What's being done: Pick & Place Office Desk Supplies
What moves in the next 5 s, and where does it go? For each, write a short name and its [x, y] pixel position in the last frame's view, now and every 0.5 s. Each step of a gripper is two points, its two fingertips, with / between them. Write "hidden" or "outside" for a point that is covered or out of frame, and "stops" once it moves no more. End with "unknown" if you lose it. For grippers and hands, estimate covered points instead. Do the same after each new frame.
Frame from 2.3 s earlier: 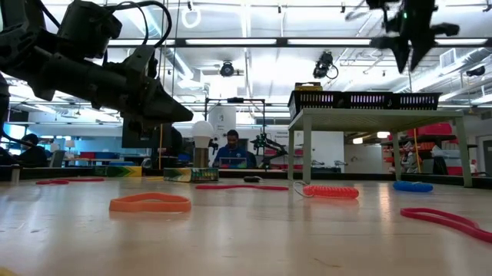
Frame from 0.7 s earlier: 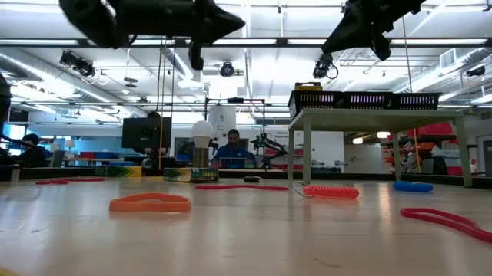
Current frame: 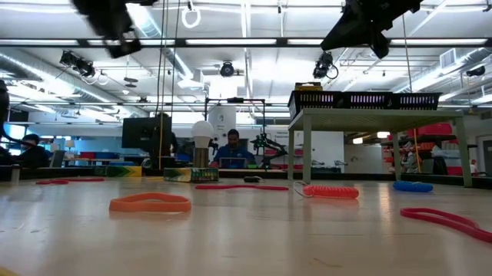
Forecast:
green and yellow crayon box: [191, 175] [191, 175] [191, 175] [202, 169] [217, 163] [220, 174] [222, 177] [223, 178] [242, 156] [271, 111] [282, 90]
robot's left gripper: [119, 41]/[118, 39] [190, 127]/[191, 126] [195, 159]/[201, 160] [196, 170]/[196, 170] [233, 102]/[233, 102] [212, 121]/[217, 116] [195, 170]/[203, 166] [202, 175]/[206, 172] [219, 152]/[219, 152] [262, 113]/[262, 113] [259, 101]/[259, 101]
robot's right gripper: [322, 47]/[322, 48] [321, 47]/[321, 47] [321, 47]/[322, 48] [321, 47]/[322, 48] [327, 41]/[327, 43] [328, 44]/[332, 52] [324, 38]/[328, 46] [324, 37]/[328, 46] [338, 44]/[343, 54] [346, 59]/[354, 73] [311, 46]/[326, 75]

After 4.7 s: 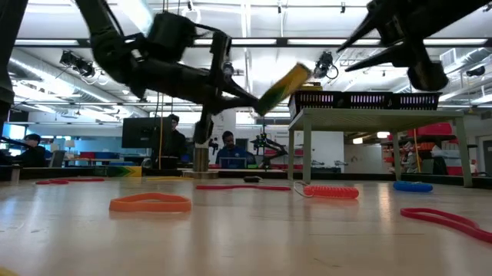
green and yellow crayon box: [282, 90] [281, 90] [279, 93] [278, 83] [278, 75] [279, 62] [289, 54] [308, 67] [315, 76] [313, 81] [312, 86]
robot's left gripper: [261, 103]/[261, 102] [258, 101]/[258, 101] [256, 104]/[256, 104] [256, 94]/[257, 93] [256, 85]/[256, 85] [257, 83]/[258, 81] [250, 68]/[252, 53] stops
robot's right gripper: [337, 54]/[345, 71] [302, 49]/[317, 76] [287, 66]/[299, 89] [279, 69]/[293, 84] [275, 65]/[287, 79] [269, 59]/[277, 69] [285, 27]/[289, 33] [311, 57]/[311, 58] [308, 85]/[307, 84] [305, 93]/[304, 92] [306, 93]/[304, 90]

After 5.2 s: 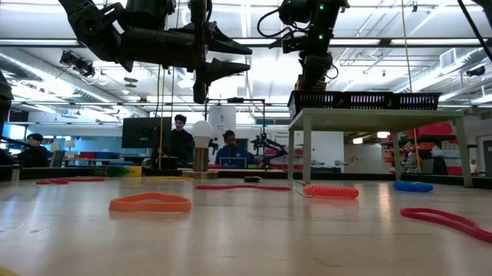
robot's left gripper: [250, 67]/[251, 52] [250, 67]/[251, 52] [250, 66]/[252, 52] [250, 65]/[252, 51] [248, 72]/[250, 66] [248, 74]/[249, 70] [248, 74]/[249, 70] [248, 75]/[249, 71] [248, 77]/[248, 73] [231, 92]/[232, 91] [216, 119]/[216, 119]
robot's right gripper: [305, 92]/[303, 88] [302, 86]/[301, 80] [295, 74]/[297, 69] [315, 74]/[315, 74] [310, 74]/[310, 74] [300, 77]/[300, 77] [299, 84]/[299, 83] [300, 79]/[300, 78] [306, 55]/[306, 55] [334, 46]/[334, 46] [328, 48]/[328, 49]

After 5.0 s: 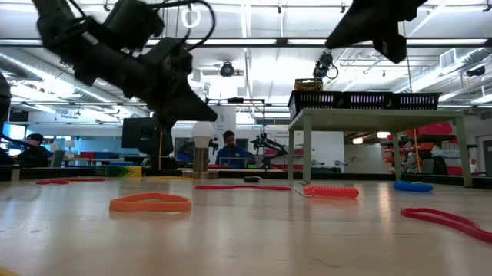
orange coil keychain: [329, 192] [328, 192] [324, 191] [323, 178] [332, 175] [341, 188] [342, 188] [341, 187] [346, 173] [364, 140] [383, 107]
robot's left gripper: [216, 119]/[216, 119] [209, 106]/[209, 106] [207, 112]/[207, 111] [210, 118]/[210, 117] [208, 125]/[209, 125] [208, 126]/[208, 125] [206, 131]/[207, 130] [205, 134]/[205, 133] [205, 134]/[205, 133] [204, 138]/[205, 138] [208, 133]/[208, 132]
robot's right gripper: [328, 48]/[328, 49] [335, 151]/[342, 159] [326, 193]/[336, 195] [324, 163]/[324, 163] [331, 176]/[332, 176] [328, 172]/[334, 176] [334, 173]/[335, 173] [344, 196]/[341, 194] [324, 175]/[324, 175] [327, 59]/[327, 60] [381, 65]/[383, 65]

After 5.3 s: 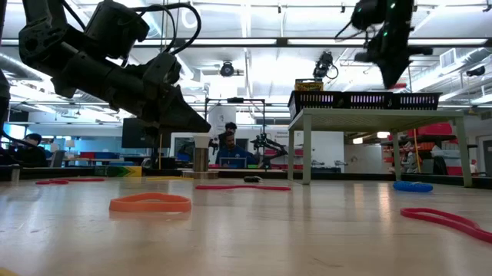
large red rubber band: [450, 223] [450, 223] [450, 223] [450, 223] [450, 223] [450, 223] [450, 223] [450, 223] [451, 223] [446, 210] [445, 199]
robot's left gripper: [209, 130]/[210, 129] [210, 127]/[211, 127] [212, 114]/[212, 114] [210, 59]/[210, 59] [182, 85]/[182, 85] [177, 122]/[178, 121] [168, 151]/[168, 151] [176, 129]/[176, 129] [197, 134]/[197, 133] [199, 130]/[200, 129] [200, 129]/[200, 128]
robot's right gripper: [387, 89]/[389, 88] [383, 106]/[391, 104] [380, 81]/[385, 81] [350, 58]/[350, 58] [345, 62]/[345, 63] [343, 64]/[344, 64] [366, 94]/[366, 96] [433, 131]/[429, 134] [436, 190]/[419, 190] [420, 211]/[419, 211] [453, 179]/[453, 179]

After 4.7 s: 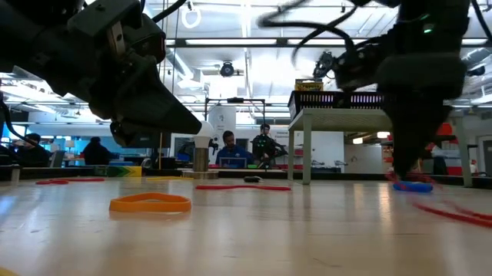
large red rubber band: [443, 202] [447, 197] [450, 202] [444, 199] [434, 194] [393, 127] [370, 46] [357, 67] [352, 87] hidden hidden
robot's left gripper: [200, 129]/[200, 129] [199, 130]/[199, 129] [201, 130]/[201, 129] [201, 131]/[201, 130] [202, 130]/[202, 129] [213, 123]/[213, 122] [232, 116]/[232, 115] [233, 111]/[233, 111] [240, 114]/[240, 114] [258, 96]/[258, 95] [251, 100]/[251, 99]
robot's right gripper: [405, 177]/[405, 176] [466, 185]/[466, 185] [452, 195]/[463, 200] [427, 206]/[442, 212] [436, 204]/[437, 205] [400, 116]/[400, 116] [373, 26]/[373, 26] [365, 54]/[365, 54] [357, 83]/[357, 83] [352, 108]/[353, 108] [351, 107]/[362, 105]

